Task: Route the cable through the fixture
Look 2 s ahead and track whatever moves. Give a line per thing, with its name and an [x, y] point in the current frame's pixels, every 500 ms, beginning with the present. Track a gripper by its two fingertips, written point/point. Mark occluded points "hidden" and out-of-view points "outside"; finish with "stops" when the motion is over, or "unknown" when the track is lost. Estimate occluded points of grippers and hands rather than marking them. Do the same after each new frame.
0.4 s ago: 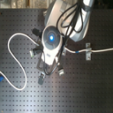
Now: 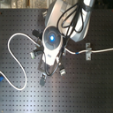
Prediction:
robot's right gripper: [56, 46]/[57, 45] [58, 45]/[58, 44] [59, 46]/[60, 44] [64, 46]/[64, 45] [62, 46]/[62, 45]

